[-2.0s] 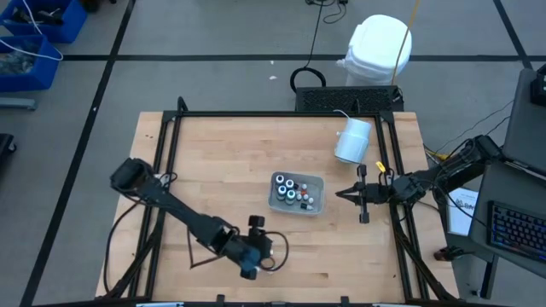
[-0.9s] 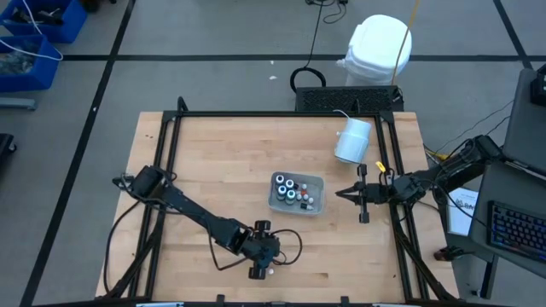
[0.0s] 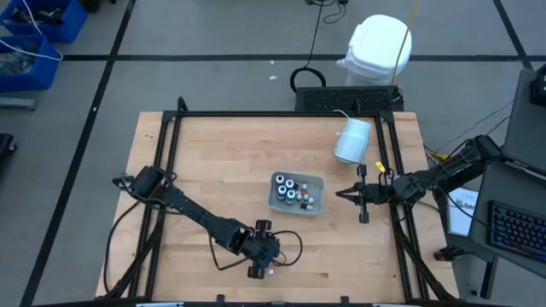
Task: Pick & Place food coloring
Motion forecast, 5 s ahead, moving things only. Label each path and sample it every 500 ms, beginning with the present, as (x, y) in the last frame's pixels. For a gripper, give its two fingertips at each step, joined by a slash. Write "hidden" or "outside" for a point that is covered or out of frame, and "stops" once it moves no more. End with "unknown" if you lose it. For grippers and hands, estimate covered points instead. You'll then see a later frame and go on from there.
robot's left gripper: (276, 246)/(274, 258) (276, 245)/(274, 257) (276, 247)/(275, 252) (282, 250)/(282, 255) (287, 246)/(286, 249) (273, 221)/(273, 226) (254, 214)/(254, 218) (254, 216)/(254, 220) (254, 215)/(255, 219) (270, 213)/(270, 218) (304, 201)/(304, 205)

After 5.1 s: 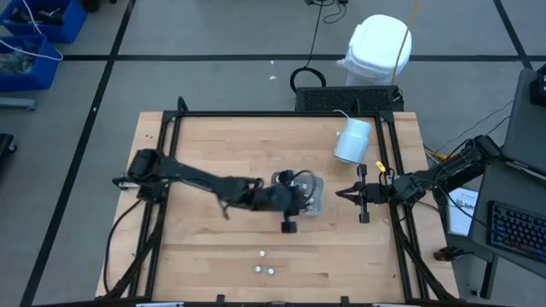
robot's left gripper: (309, 198)/(309, 202) (319, 182)/(319, 185) (318, 183)/(318, 186) (316, 186)/(316, 189) (316, 187)/(316, 191) (316, 187)/(316, 191) (320, 185)/(320, 196) (284, 211)/(281, 222) (243, 251)/(243, 251) (247, 256)/(246, 257) (256, 249)/(256, 249)

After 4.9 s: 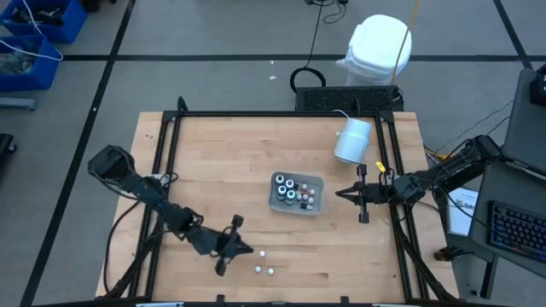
robot's left gripper: (255, 252)/(255, 252) (256, 248)/(256, 249) (256, 259)/(254, 266) (265, 270)/(260, 284) (262, 265)/(258, 275) (261, 266)/(259, 275) (261, 266)/(259, 276) (264, 267)/(261, 276) (263, 266)/(262, 271) (259, 269)/(258, 273) (254, 221)/(255, 225)

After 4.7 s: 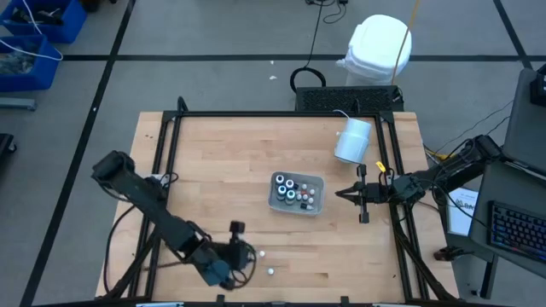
robot's left gripper: (258, 253)/(258, 258) (252, 211)/(253, 216) (252, 202)/(253, 206) (278, 203)/(278, 207) (319, 195)/(319, 199) (319, 195)/(319, 198) (314, 199)/(314, 203) (313, 201)/(313, 205) (310, 199)/(310, 203) (318, 201)/(318, 205) (318, 201)/(319, 204)

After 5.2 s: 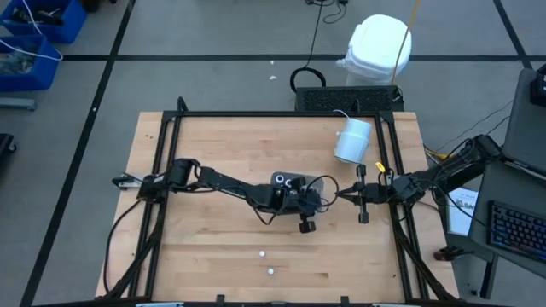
robot's left gripper: (318, 201)/(319, 204) (317, 201)/(318, 205) (316, 200)/(318, 207) (311, 199)/(312, 208) (257, 183)/(257, 184) (242, 201)/(242, 201) (233, 202)/(233, 202) (228, 204)/(228, 204) (227, 200)/(227, 201) stops
robot's right gripper: (335, 193)/(335, 193) (335, 193)/(335, 193) (335, 193)/(335, 193) (335, 193)/(335, 193) (335, 193)/(335, 193) (335, 193)/(335, 193) (335, 193)/(335, 193) (333, 195)/(333, 195) (318, 208)/(318, 208) (276, 250)/(276, 250) (266, 291)/(262, 280)

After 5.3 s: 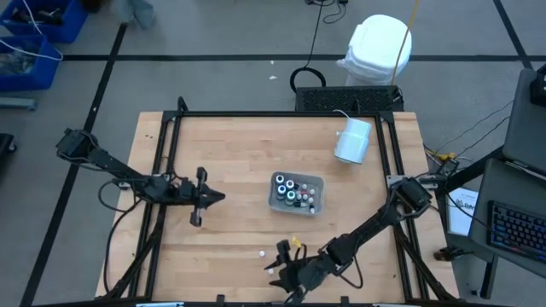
white-capped food coloring bottle: (270, 271) (270, 271) (270, 271) (270, 271) (269, 269) (270, 272) (283, 243) (298, 204) (306, 185) stops
robot's right gripper: (268, 282)/(265, 269) (266, 282)/(262, 270) (269, 282)/(265, 270) (268, 277)/(264, 265) (267, 276)/(264, 264) (267, 275)/(266, 271) (273, 251)/(273, 247) (299, 195)/(300, 192) (301, 185)/(303, 182) stops

